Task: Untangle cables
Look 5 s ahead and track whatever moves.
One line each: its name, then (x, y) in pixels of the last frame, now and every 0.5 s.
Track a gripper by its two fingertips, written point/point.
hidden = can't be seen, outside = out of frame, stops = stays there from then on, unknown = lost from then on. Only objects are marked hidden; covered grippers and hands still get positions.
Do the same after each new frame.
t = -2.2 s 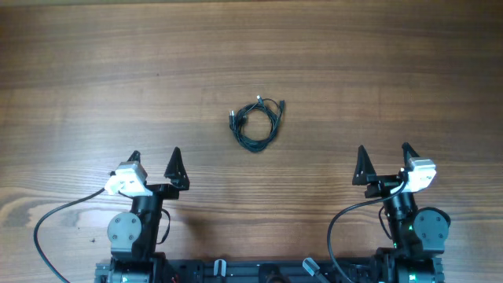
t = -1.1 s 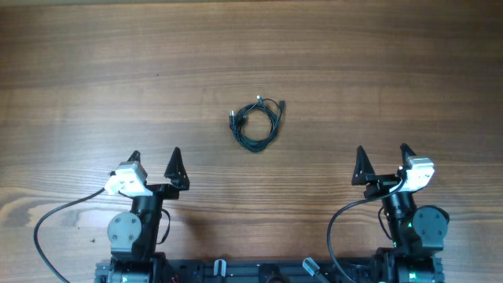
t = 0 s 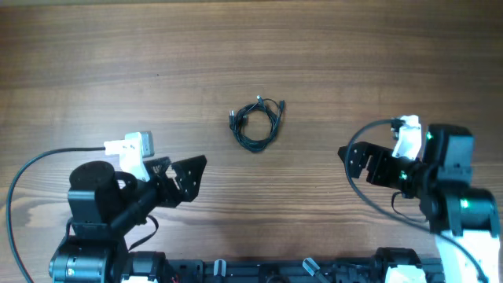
black USB cable: (256, 126) (256, 126) (256, 126) (256, 126) (256, 126) (256, 126) (247, 116) (246, 135) (247, 141) (257, 143) (275, 146)
black USB cable: (256, 125) (256, 125) (256, 125) (256, 125) (256, 125) (256, 125) (247, 116) (246, 140) (246, 147) (257, 148) (275, 148)
black USB cable: (256, 127) (256, 127) (256, 127) (256, 127) (256, 127) (256, 127) (247, 117) (246, 133) (247, 139) (257, 142) (274, 146)
robot's left gripper: (172, 157)/(205, 158) (158, 177)/(195, 170) (177, 151)/(205, 146) (219, 135)/(240, 133) (224, 132)/(243, 124) (235, 133)/(245, 128) (240, 114)/(240, 114) (216, 112)/(230, 110) (171, 141)/(207, 128) (177, 151)/(213, 138) (148, 164)/(183, 150)
robot's right gripper: (342, 150)/(373, 157) (318, 169)/(347, 179) (267, 149)/(297, 134) (288, 147)/(324, 141) (291, 166)/(327, 161) (291, 167)/(327, 162) (289, 163)/(324, 158) (268, 147)/(300, 135) (261, 145)/(289, 138) (233, 148)/(261, 137) (260, 133)/(286, 135)

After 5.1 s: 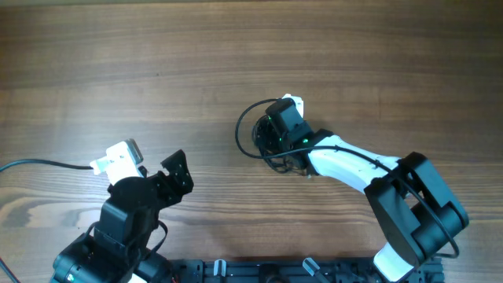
black USB cable: (278, 147) (293, 156) (283, 139) (278, 132) (283, 138) (298, 146) (320, 158) (341, 169) (317, 145) (266, 81) (380, 81)
black USB cable: (279, 149) (296, 158) (284, 143) (279, 137) (268, 154) (248, 173) (248, 177) (248, 182) (245, 175) (234, 153) (229, 145)
black USB cable: (277, 147) (292, 156) (283, 140) (277, 132) (281, 141) (291, 155) (307, 166) (323, 177) (305, 155) (265, 111) (253, 98)
robot's left gripper: (146, 167)/(182, 153) (145, 171)/(182, 157) (144, 174)/(182, 159) (149, 172)/(188, 158) (188, 145)/(224, 138) (228, 148)/(258, 147) (212, 156)/(242, 158) (175, 172)/(208, 170) (175, 173)/(208, 172) (176, 174)/(206, 173) (174, 177)/(206, 176)
robot's right gripper: (259, 130)/(289, 134) (266, 167)/(297, 156) (277, 173)/(278, 172) (267, 107)/(268, 107) (271, 134)/(273, 133) (358, 95)/(364, 95) (322, 145)/(371, 137) (304, 189)/(337, 165) (304, 172)/(304, 171) (238, 3)/(239, 3) outside

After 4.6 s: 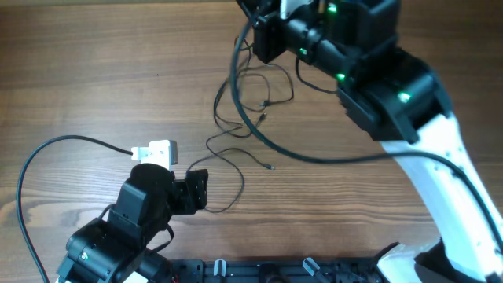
black USB cable: (251, 59) (413, 86) (468, 134) (479, 137) (481, 133) (480, 128) (476, 123) (471, 120) (467, 119) (468, 120) hidden
robot's left gripper: (176, 174)/(206, 173) (175, 177)/(206, 175) (173, 178)/(207, 176) (172, 184)/(205, 182) (173, 184)/(207, 183) stops
robot's right gripper: outside outside outside outside (483, 122)/(498, 156) (467, 74)/(487, 105) (474, 122)/(485, 150) (460, 90)/(475, 119) (398, 85)/(399, 86) (417, 100)/(417, 100) outside

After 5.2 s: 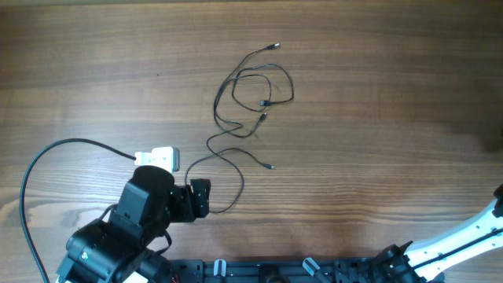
black USB cable: hidden hidden (474, 120) (456, 128) (436, 134) (432, 130) (430, 130) hidden hidden (494, 105) (494, 105)
robot's left gripper: (174, 185)/(209, 184) (174, 185)/(210, 184) (174, 185)/(210, 184) (174, 184)/(210, 184) (174, 184)/(210, 184) (174, 184)/(210, 184) (175, 185)/(211, 185) (175, 185)/(211, 185) (175, 184)/(211, 185) (176, 183)/(212, 183) (164, 181)/(199, 178)
robot's right gripper: outside (432, 93)/(451, 116) (431, 73)/(464, 96) (376, 113)/(394, 138) (394, 101)/(401, 110) (391, 130)/(408, 149) (377, 106)/(398, 131) (418, 100)/(418, 100) outside (491, 43)/outside (316, 102)/(349, 101)

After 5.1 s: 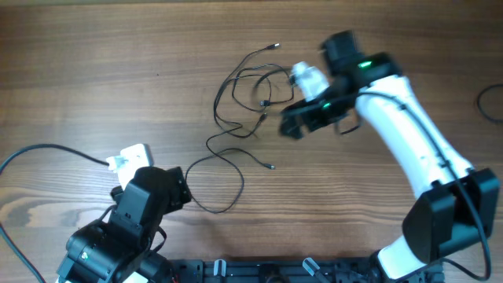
black USB cable: (229, 145) (229, 145) (229, 146) (223, 146) (280, 124) (380, 89) (444, 88) (483, 111) stops
robot's left gripper: (147, 181)/(184, 171) (92, 199)/(120, 168) (93, 199)/(121, 168) (93, 199)/(121, 168) (94, 199)/(122, 168) (105, 194)/(132, 165) (115, 191)/(144, 165) (119, 190)/(149, 165) stops
robot's right gripper: (287, 127)/(318, 116) (228, 151)/(239, 113) (224, 153)/(234, 125) (228, 139)/(228, 139) (252, 86)/(252, 86) outside outside outside (385, 42)/(421, 53) (280, 93)/(310, 74) (265, 88)/(291, 67)

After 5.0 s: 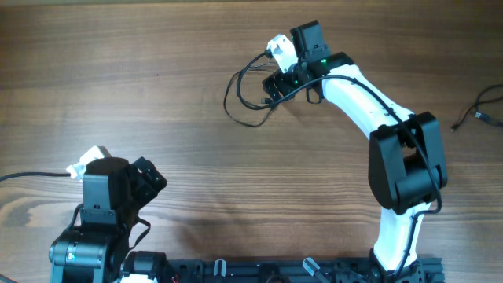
black USB cable: (259, 94) (259, 94) (270, 91) (444, 92) (488, 114) (489, 130) hidden hidden hidden (489, 130) (489, 130)
robot's left gripper: (118, 189)/(151, 164) (121, 189)/(153, 164) (123, 189)/(155, 164) (123, 189)/(156, 164) (125, 190)/(158, 165) (126, 190)/(158, 166) (126, 189)/(159, 165) (128, 187)/(162, 165) stops
robot's right gripper: (265, 88)/(291, 67) (268, 79)/(277, 69) (279, 83)/(280, 83) outside outside (490, 118)/(488, 157) (383, 99)/(412, 117) (254, 137)/(287, 124) (301, 168)/(342, 141) (374, 216)/(422, 191) (432, 233)/(477, 218)

